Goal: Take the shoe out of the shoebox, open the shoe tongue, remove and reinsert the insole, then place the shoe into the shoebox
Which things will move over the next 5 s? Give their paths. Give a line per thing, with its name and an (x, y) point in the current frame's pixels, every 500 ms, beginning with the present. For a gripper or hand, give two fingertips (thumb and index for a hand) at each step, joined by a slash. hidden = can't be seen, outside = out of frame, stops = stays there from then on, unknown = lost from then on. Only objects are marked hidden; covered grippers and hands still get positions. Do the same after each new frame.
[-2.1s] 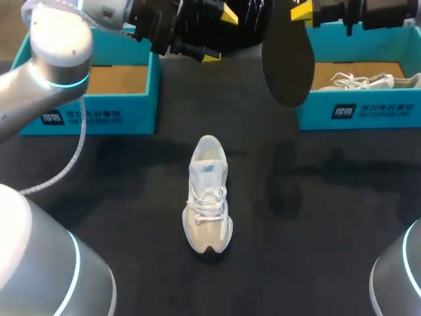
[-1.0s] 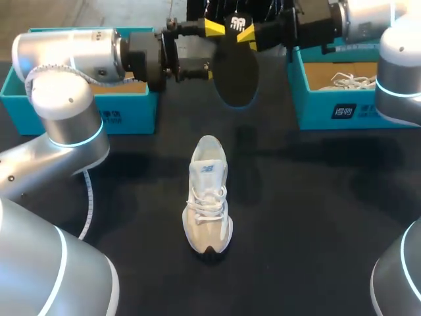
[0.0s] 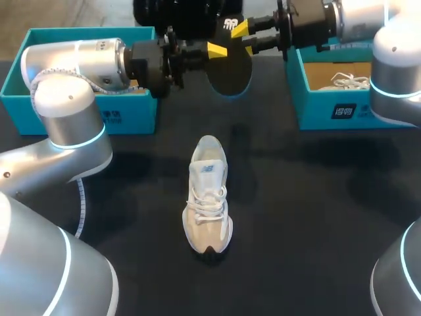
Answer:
black and blue insole: (230, 57) (224, 57) (219, 55) (214, 49) (211, 51) (210, 47) (210, 51) (211, 57) (214, 67) (218, 77) (222, 81)
robot's left gripper: (226, 53)/(227, 56) (220, 54)/(220, 56) (216, 52)/(217, 54) (210, 41)/(210, 43) (206, 50)/(206, 53) (207, 49)/(207, 51) (207, 49)/(208, 51) (208, 52)/(208, 52) (209, 61)/(209, 60) (214, 68)/(214, 66) (220, 65)/(219, 63)
robot's right gripper: (232, 36)/(234, 44) (253, 37)/(257, 66) (268, 44)/(271, 73) (268, 44)/(271, 73) (268, 44)/(271, 73) (268, 44)/(271, 73) (268, 44)/(271, 73) (268, 43)/(271, 72) (254, 32)/(269, 61) (240, 24)/(267, 53) (226, 22)/(263, 46)

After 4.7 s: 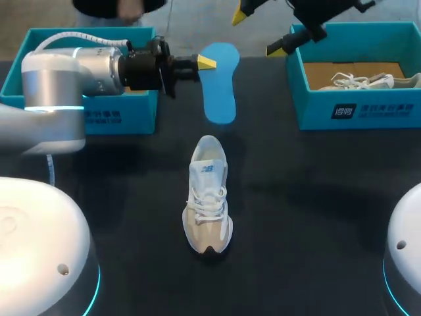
robot's right gripper: (233, 24)/(264, 51) (217, 24)/(258, 45) (205, 31)/(249, 43) (206, 36)/(252, 39) (206, 38)/(252, 38) (205, 38)/(250, 37) (203, 30)/(249, 31) (224, 15)/(268, 25) (242, 9)/(282, 27) (260, 20)/(292, 43) (279, 35)/(302, 63)

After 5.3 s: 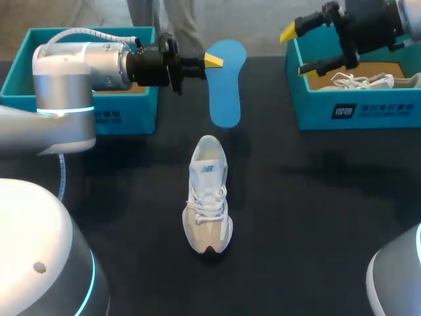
black and blue insole: (226, 82) (226, 82) (221, 75) (217, 68) (214, 61) (212, 54) (211, 47) (210, 52) (209, 58) (210, 58) (213, 59)
hand on the left: outside outside outside outside (158, 31)/(134, 43) (158, 57)/(138, 66) (158, 82)/(141, 88) (157, 92)/(141, 93) (156, 96)/(141, 94) stops
hand on the right: outside outside outside outside (312, 12)/(325, 24) (304, 44)/(317, 51) (296, 77)/(309, 78) (293, 84)/(307, 84) stops
robot's left gripper: (222, 65)/(222, 63) (222, 65)/(222, 63) (221, 67)/(221, 65) (216, 62)/(216, 61) (210, 58)/(210, 58) (209, 47)/(209, 49) (209, 49)/(209, 51) (207, 57)/(207, 59) stops
robot's right gripper: (281, 41)/(298, 70) (279, 50)/(287, 80) (280, 51)/(287, 82) (279, 51)/(287, 82) (280, 50)/(287, 81) (280, 52)/(283, 83) (283, 50)/(285, 80) (283, 50)/(285, 81) (282, 52)/(283, 82) stops

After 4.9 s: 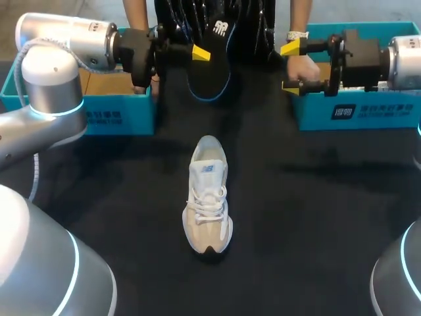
black and blue insole: (210, 59) (223, 59) (234, 64) (240, 64) (245, 63) (245, 65) (248, 66) (249, 66) (245, 57) stops
robot's left gripper: (209, 58)/(209, 60) (220, 57)/(220, 58) (231, 62)/(231, 63) (239, 62)/(240, 63) (242, 62)/(242, 64) (242, 63)/(243, 65) (233, 55)/(235, 76) (207, 65)/(205, 93) (189, 76)/(180, 100) (186, 79)/(173, 100) (186, 79)/(173, 100)
robot's right gripper: (280, 54)/(282, 84) (269, 55)/(272, 85) (253, 57)/(257, 87) (246, 62)/(249, 83) (245, 67)/(247, 80) (245, 73)/(245, 74) (247, 74)/(248, 76) (250, 73)/(250, 74) (245, 69)/(245, 70) (242, 72)/(243, 73) (242, 72)/(243, 72)

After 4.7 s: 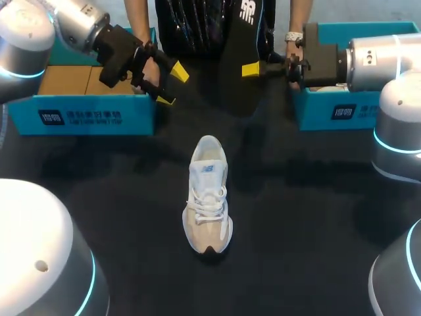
black and blue insole: (243, 55) (243, 55) (242, 54) (233, 56) (227, 62) (219, 70) (207, 84) (205, 87) (206, 100) (207, 113) (207, 116)
hand on the left: (155, 92)/(137, 93) (155, 92)/(137, 93) (155, 92)/(137, 93) (155, 93)/(138, 93) (149, 88)/(137, 93) (144, 88)/(135, 94) stops
hand on the right: (295, 89)/(312, 90) (295, 89)/(312, 90) (295, 89)/(312, 90) (295, 88)/(312, 89) (298, 82)/(311, 87) (305, 80)/(316, 88) (310, 86)/(322, 88) (311, 88)/(325, 88) stops
robot's left gripper: (186, 79)/(173, 100) (186, 79)/(173, 100) (185, 80)/(172, 101) (179, 90)/(164, 111) (179, 101)/(163, 122) (176, 101)/(160, 123) (175, 103)/(160, 126) (175, 104)/(159, 127) (175, 106)/(159, 129) (173, 107)/(157, 130) (179, 106)/(164, 130)
robot's right gripper: (242, 72)/(243, 73) (242, 72)/(243, 72) (243, 71)/(243, 72) (233, 78)/(233, 78) (230, 78)/(230, 78) (221, 90)/(221, 89) (208, 104)/(209, 103) (207, 106)/(207, 106) (204, 119)/(204, 119) (209, 130)/(209, 130) (209, 133)/(209, 133)

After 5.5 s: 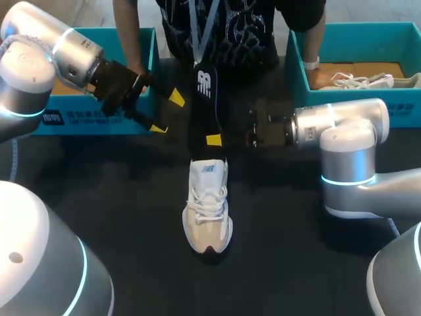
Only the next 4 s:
black and blue insole: (206, 122) (206, 130) (207, 138) (207, 144) (206, 148) (204, 144) (201, 143) stops
robot's right gripper: (207, 141)/(207, 140) (207, 147)/(207, 147) (207, 156)/(208, 155) (208, 162)/(208, 162) (207, 167)/(207, 166) (204, 165)/(205, 163) (203, 162)/(205, 160) (201, 158)/(203, 155) (200, 159)/(201, 158)

